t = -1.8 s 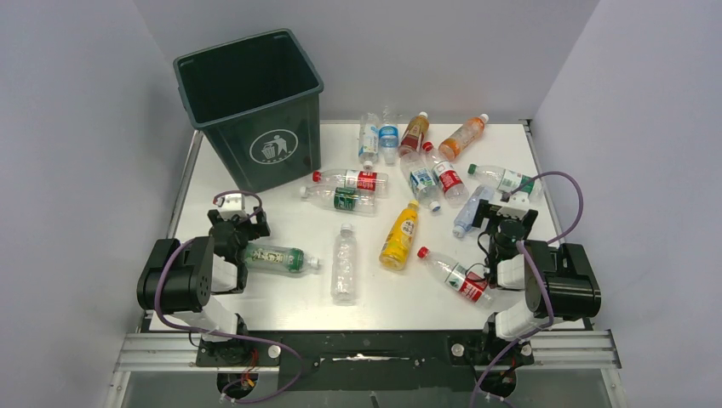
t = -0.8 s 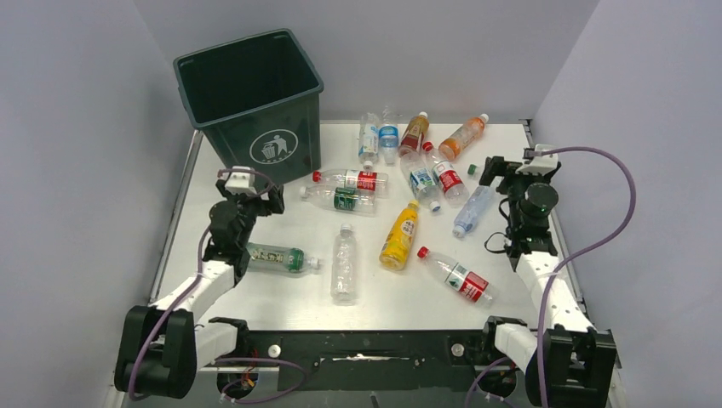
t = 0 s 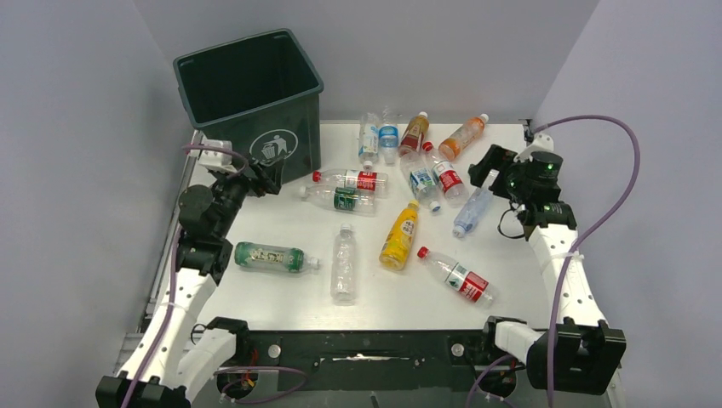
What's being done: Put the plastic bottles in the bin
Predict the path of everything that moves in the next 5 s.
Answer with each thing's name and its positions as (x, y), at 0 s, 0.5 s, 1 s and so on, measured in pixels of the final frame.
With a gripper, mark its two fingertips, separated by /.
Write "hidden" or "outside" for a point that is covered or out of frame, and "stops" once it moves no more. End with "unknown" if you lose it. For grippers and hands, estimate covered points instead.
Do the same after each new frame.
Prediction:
yellow juice bottle: (399, 237) (399, 237) (399, 237) (399, 237) (400, 234) (397, 212) (393, 185) (359, 140) (317, 114) (274, 89) (231, 65)
robot's left gripper: (252, 153)/(283, 157) (303, 186)/(322, 180) (365, 202)/(393, 208) (379, 224)/(405, 236) (384, 237)/(406, 249) (380, 230)/(398, 240) (377, 190)/(398, 199) (344, 150)/(367, 154) (322, 116)/(347, 118) (257, 77)/(283, 73) (220, 81)/(246, 74)
robot's right gripper: (471, 171)/(502, 180) (456, 196)/(483, 207) (454, 205)/(480, 217) (454, 209)/(480, 221) (454, 211)/(480, 224) (453, 213)/(478, 225) (454, 209)/(480, 221) (452, 212)/(478, 224) (451, 213)/(475, 225) (444, 214)/(468, 225) (440, 215)/(464, 226)

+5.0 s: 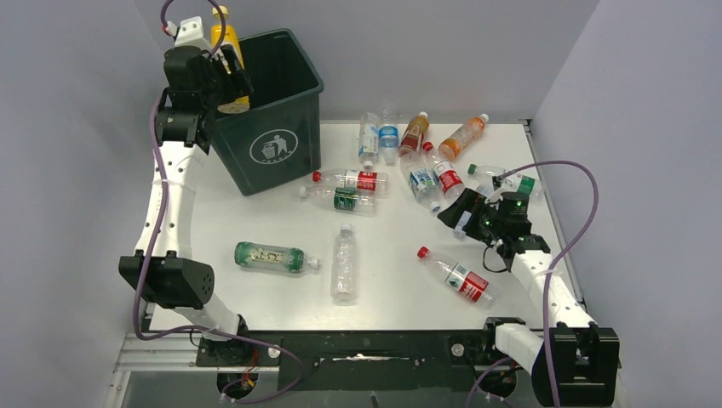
yellow juice bottle: (228, 63) (235, 96) hidden hidden hidden hidden hidden hidden hidden hidden hidden
robot's left gripper: (219, 82)/(245, 75) (209, 88)/(237, 80) (208, 88)/(240, 78) (231, 95)/(265, 88) (280, 144)/(312, 142) (296, 172)/(326, 172) (300, 183)/(331, 183) (299, 185)/(330, 185) (311, 192)/(341, 193) (317, 198)/(347, 200) (319, 201)/(348, 203)
robot's right gripper: (439, 215)/(464, 226) (433, 218)/(458, 228) (427, 220)/(451, 229) (415, 227)/(442, 233) (406, 239)/(437, 237) (402, 249)/(430, 243) (405, 257)/(429, 251) (403, 255)/(434, 247) (437, 220)/(470, 225) (464, 210)/(494, 225) (456, 218)/(484, 232)

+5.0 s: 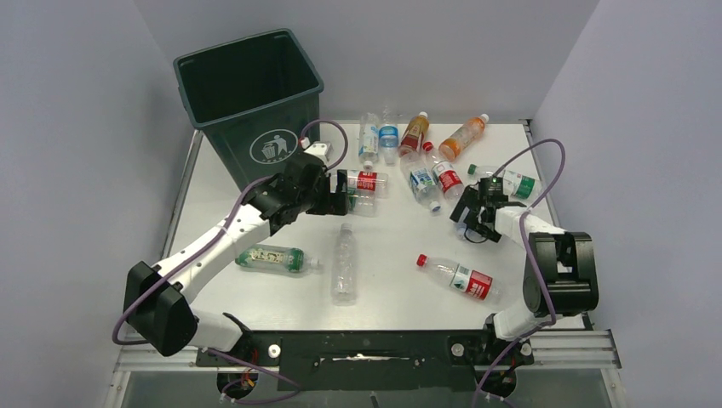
blue-tinted water bottle: (474, 210) (475, 212) (474, 208) (459, 204) (428, 202) (399, 203) (376, 204) (366, 205) (363, 205) (359, 204) (352, 202)
robot's left gripper: (319, 201)/(349, 204) (326, 207)/(355, 211) (334, 207)/(364, 212) (347, 206)/(375, 209) (357, 209)/(382, 210) (361, 216)/(384, 213) (358, 212)/(379, 206) (354, 212)/(375, 206) (355, 211)/(371, 206) (355, 210)/(368, 207) (347, 209)/(360, 205)
robot's right gripper: (456, 220)/(483, 234) (459, 222)/(475, 231) (461, 220)/(477, 228) (441, 220)/(458, 223) (416, 221)/(433, 221) (386, 224)/(402, 221) (367, 229)/(384, 223) (361, 232)/(378, 225) (357, 231)/(373, 223) (354, 232)/(374, 223) (352, 231)/(378, 219)

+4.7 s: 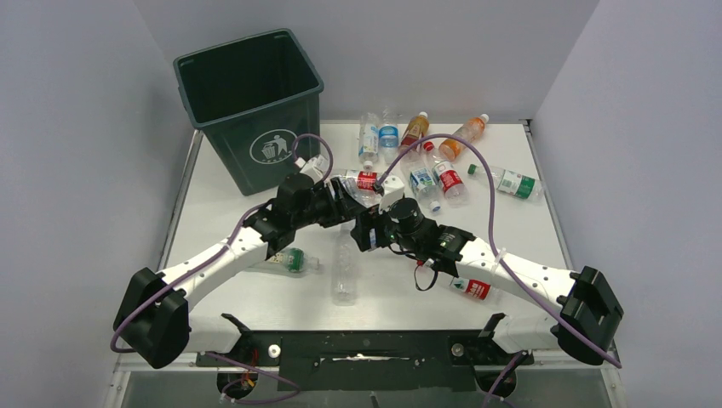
blue-tinted water bottle: (358, 204) (346, 200) (339, 192) (331, 175) (313, 149) (265, 100) (220, 71) (234, 89) hidden hidden hidden
robot's left gripper: (352, 212)/(365, 209) (341, 202)/(354, 198) (331, 193)/(344, 189) (323, 176)/(337, 172) (307, 150)/(322, 147) (258, 103)/(273, 96) (211, 73)/(224, 63) (208, 79)/(230, 63) (208, 86)/(232, 70) (209, 97)/(235, 83) (248, 157)/(273, 145)
robot's right gripper: (352, 232)/(376, 221) (353, 229)/(381, 216) (358, 229)/(389, 216) (367, 226)/(399, 216) (368, 228)/(400, 218) (368, 229)/(400, 218) (369, 232)/(401, 222) (369, 233)/(401, 222) (364, 242)/(394, 232) (352, 249)/(381, 238) (344, 253)/(372, 243)

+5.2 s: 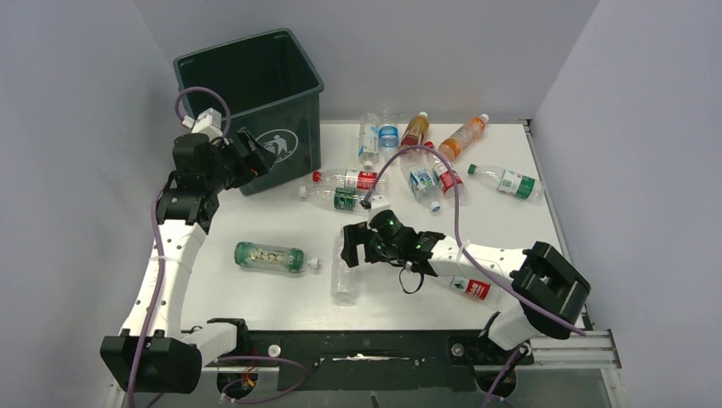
clear unlabelled bottle: (344, 265) (343, 265) (344, 260) (346, 256) (353, 251) (361, 244) (368, 234) (375, 223) stops
robot's left gripper: (250, 167)/(276, 156) (257, 180)/(283, 170) (264, 185)/(290, 175) (273, 186)/(298, 177) (283, 190)/(308, 182) (287, 190)/(313, 182) (310, 200)/(332, 190) (331, 202)/(350, 193) (340, 205)/(359, 195) (350, 211)/(369, 201) (358, 213)/(377, 203)
robot's right gripper: (342, 255)/(371, 246) (340, 260)/(368, 250) (334, 260)/(360, 251) (340, 259)/(357, 254) (347, 252)/(364, 247) (355, 248)/(371, 243) (365, 235)/(382, 231) (370, 230)/(387, 226) stops

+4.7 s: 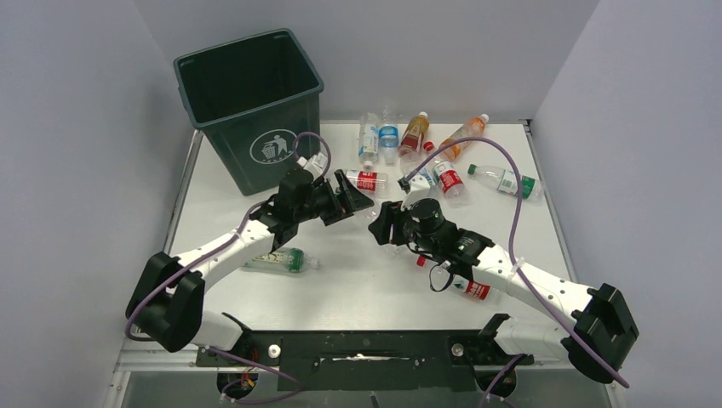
clear unlabelled bottle: (378, 221) (378, 222) (378, 222) (377, 222) (371, 215) (347, 189) (323, 155) (282, 114) (241, 86) (226, 85) (227, 98)
robot's left gripper: (354, 212)/(373, 202) (362, 214)/(381, 205) (366, 211)/(383, 205) (367, 211)/(383, 205) (359, 203)/(377, 198) (334, 172)/(352, 167) (306, 136)/(325, 130) (258, 92)/(276, 83) (207, 70)/(221, 56) (197, 73)/(210, 59) (198, 87)/(217, 69)
robot's right gripper: (371, 226)/(389, 222) (369, 226)/(386, 222) (370, 227)/(386, 223) (369, 228)/(387, 224) (368, 225)/(397, 218) (381, 227)/(411, 221) (384, 231)/(415, 226) (383, 232)/(414, 227) (379, 235)/(410, 230) (372, 239)/(402, 233) (360, 250)/(388, 242)

